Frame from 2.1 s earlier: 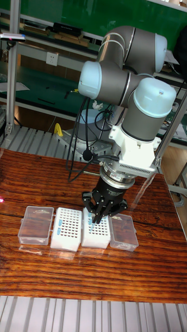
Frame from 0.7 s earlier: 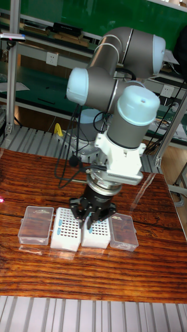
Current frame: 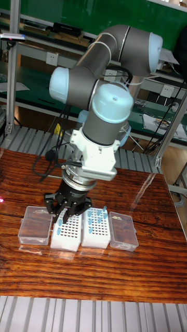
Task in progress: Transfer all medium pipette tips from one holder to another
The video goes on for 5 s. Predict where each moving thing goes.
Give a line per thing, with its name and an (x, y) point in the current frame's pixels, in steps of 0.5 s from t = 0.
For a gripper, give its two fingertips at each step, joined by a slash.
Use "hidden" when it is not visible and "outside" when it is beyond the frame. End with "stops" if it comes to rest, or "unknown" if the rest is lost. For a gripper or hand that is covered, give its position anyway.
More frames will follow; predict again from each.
blue pipette tip: (60, 224) (60, 224) (60, 224) (60, 224) (60, 224) (60, 224) (63, 222) (66, 220) (70, 218) (82, 219) (102, 221)
black two-finger gripper: (55, 222)/(64, 223) (54, 220)/(63, 221) (54, 221)/(63, 222) (55, 223)/(63, 224) (56, 225)/(63, 225) (57, 225)/(63, 226) (61, 223)/(66, 224) (65, 219)/(70, 220) (70, 215)/(75, 216) (82, 216)/(87, 217) (102, 218)/(106, 219)

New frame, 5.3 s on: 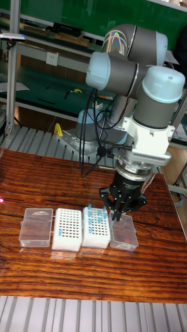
blue pipette tip: (113, 222) (111, 220) (110, 218) (109, 218) (109, 219) (108, 221) (107, 223) (106, 225) stops
black two-finger gripper: (113, 220)/(118, 221) (111, 218)/(116, 219) (110, 216)/(115, 217) (109, 216)/(114, 217) (109, 216)/(114, 217) (108, 218)/(114, 219) (107, 219)/(114, 220) (107, 221)/(115, 222) (91, 227)/(99, 228) (75, 233)/(83, 233) (63, 235)/(72, 236)

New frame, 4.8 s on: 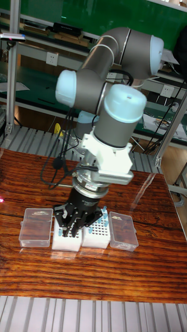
blue pipette tip: (60, 233) (60, 233) (60, 233) (60, 233) (60, 233) (60, 233) (63, 229) (64, 225) (80, 212) (95, 219) (110, 225)
black two-finger gripper: (65, 236)/(74, 237) (60, 234)/(69, 234) (56, 232)/(64, 231) (56, 232)/(64, 232) (57, 233)/(63, 233) (58, 234)/(63, 233) (62, 227)/(66, 227) (64, 221)/(69, 221) (80, 209)/(84, 209) (95, 215)/(99, 216) (109, 222)/(113, 222)

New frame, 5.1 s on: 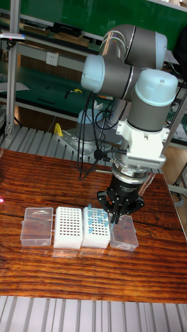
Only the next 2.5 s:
blue pipette tip: (113, 226) (110, 227) (109, 228) (108, 230) (107, 233) (107, 233)
black two-finger gripper: (112, 223)/(116, 224) (110, 223)/(114, 224) (109, 224)/(113, 225) (107, 225)/(113, 226) (106, 226)/(113, 227) (105, 228)/(108, 229)

